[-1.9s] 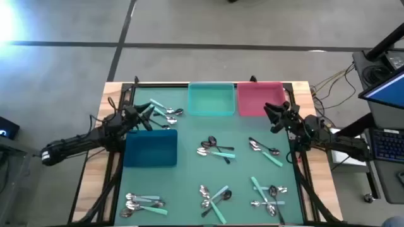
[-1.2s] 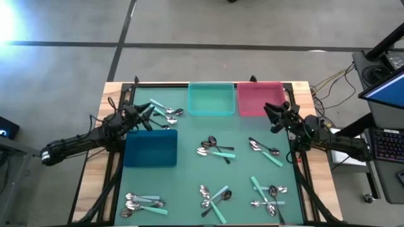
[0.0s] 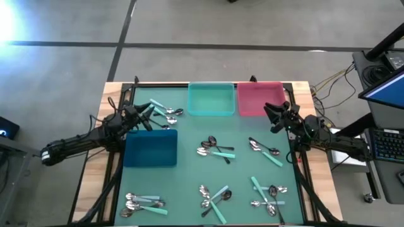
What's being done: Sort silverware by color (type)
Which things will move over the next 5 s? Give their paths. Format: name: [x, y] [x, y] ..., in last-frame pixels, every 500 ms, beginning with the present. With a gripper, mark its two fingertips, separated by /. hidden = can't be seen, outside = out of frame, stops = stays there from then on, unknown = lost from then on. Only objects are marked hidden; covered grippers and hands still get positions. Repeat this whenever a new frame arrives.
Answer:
robot's right gripper: [261, 108]/[262, 105] [261, 108]/[262, 105] [261, 108]/[262, 105] [261, 108]/[262, 105] [261, 108]/[262, 105] [256, 112]/[258, 109] [253, 111]/[255, 109] [248, 114]/[251, 111] [248, 118]/[251, 115] [257, 137]/[261, 135] [259, 153]/[263, 150]

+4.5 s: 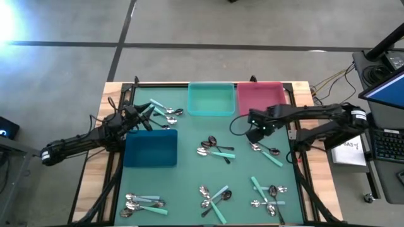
mint-handled spoon: [266, 154] [266, 154] [266, 154] [266, 150] [265, 126] [264, 103] [264, 96] [260, 102] [258, 105] stops
robot's left gripper: [151, 104]/[154, 107] [151, 104]/[154, 107] [151, 104]/[154, 107] [151, 104]/[154, 107] [151, 104]/[154, 107] [151, 104]/[154, 107] [151, 104]/[154, 107] [152, 103]/[154, 106] [153, 101]/[154, 104] [163, 103]/[166, 107] [161, 106]/[163, 110]
robot's right gripper: [257, 137]/[261, 135] [259, 153]/[263, 150] [262, 155]/[265, 152] [260, 152]/[261, 152] [251, 122]/[251, 122] [258, 93]/[258, 92] [261, 96]/[262, 95] [258, 96]/[260, 94] [252, 100]/[253, 97] stops

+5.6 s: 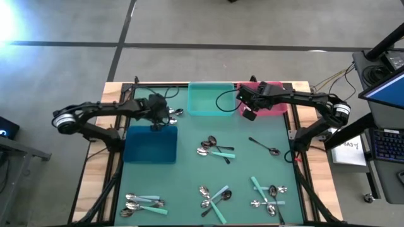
dark blue bin: [150, 144] [150, 144] [151, 154] stops
robot's left gripper: [163, 112]/[163, 116] [160, 123]/[160, 126] [161, 119]/[161, 121] [159, 112]/[159, 115] [158, 110]/[158, 116] [161, 111]/[161, 115] [163, 113]/[163, 116] [165, 113]/[166, 118] [165, 114]/[165, 119] [165, 118]/[165, 122] [166, 118]/[166, 122]

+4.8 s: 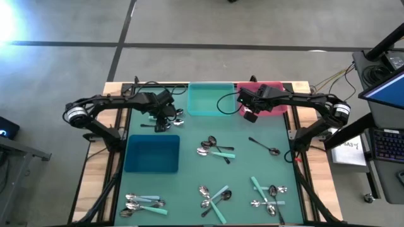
mint-handled spoon: [167, 120] [167, 120] [167, 119] [175, 110] [188, 103] [195, 100] [202, 98] [204, 97] [206, 97] [210, 96] [215, 93]
robot's left gripper: [167, 117]/[167, 121] [167, 119]/[167, 123] [167, 121]/[167, 122] [178, 110]/[178, 111] [192, 102]/[192, 103] [202, 95]/[202, 95] [204, 97]/[204, 98] [205, 96]/[205, 97] [208, 97]/[208, 98] [212, 99]/[212, 100] [214, 101]/[214, 102]
robot's right gripper: [254, 104]/[256, 101] [254, 104]/[256, 101] [254, 104]/[256, 101] [250, 102]/[252, 99] [222, 102]/[223, 100] [213, 98]/[213, 96] [210, 97]/[212, 93] [208, 95]/[209, 89] [207, 94]/[209, 88] [207, 92]/[208, 90] [208, 93]/[208, 93]

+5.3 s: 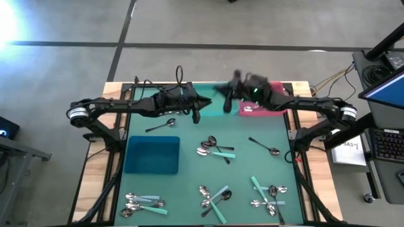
mint-handled spoon: [218, 91] [235, 87] hidden [259, 96] [260, 98] stops
robot's left gripper: [211, 101]/[212, 103] [203, 105]/[204, 106] [181, 91]/[182, 92] [167, 78]/[169, 79] [154, 111]/[155, 112] [154, 121]/[155, 122] [163, 115]/[165, 121] [163, 107]/[165, 112] [163, 105]/[164, 110] stops
robot's right gripper: [214, 85]/[214, 85] [229, 80]/[229, 80] [241, 78]/[241, 78] [251, 85]/[251, 85] [252, 94]/[254, 92] [252, 96]/[255, 93] stops

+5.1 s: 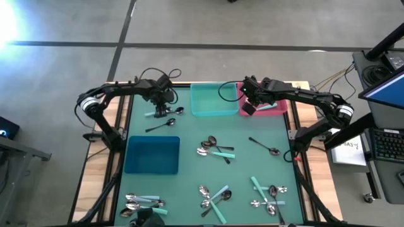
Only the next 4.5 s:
mint-handled spoon: [159, 112] [159, 113] [159, 113] [159, 112] [166, 103] [177, 88] [195, 87] [207, 90] [211, 91] [212, 91]
robot's left gripper: [163, 103]/[164, 108] [162, 106]/[162, 111] [162, 107]/[163, 112] [162, 110]/[162, 112] [164, 103]/[164, 103] [182, 88]/[183, 88] [198, 84]/[198, 84] [208, 86]/[208, 86] [213, 89]/[213, 89] [214, 91]/[214, 91]
robot's right gripper: [253, 97]/[255, 95] [253, 97]/[255, 94] [252, 97]/[254, 94] [252, 97]/[254, 94] [252, 97]/[254, 94] [242, 98]/[244, 96] [210, 98]/[211, 95] stops

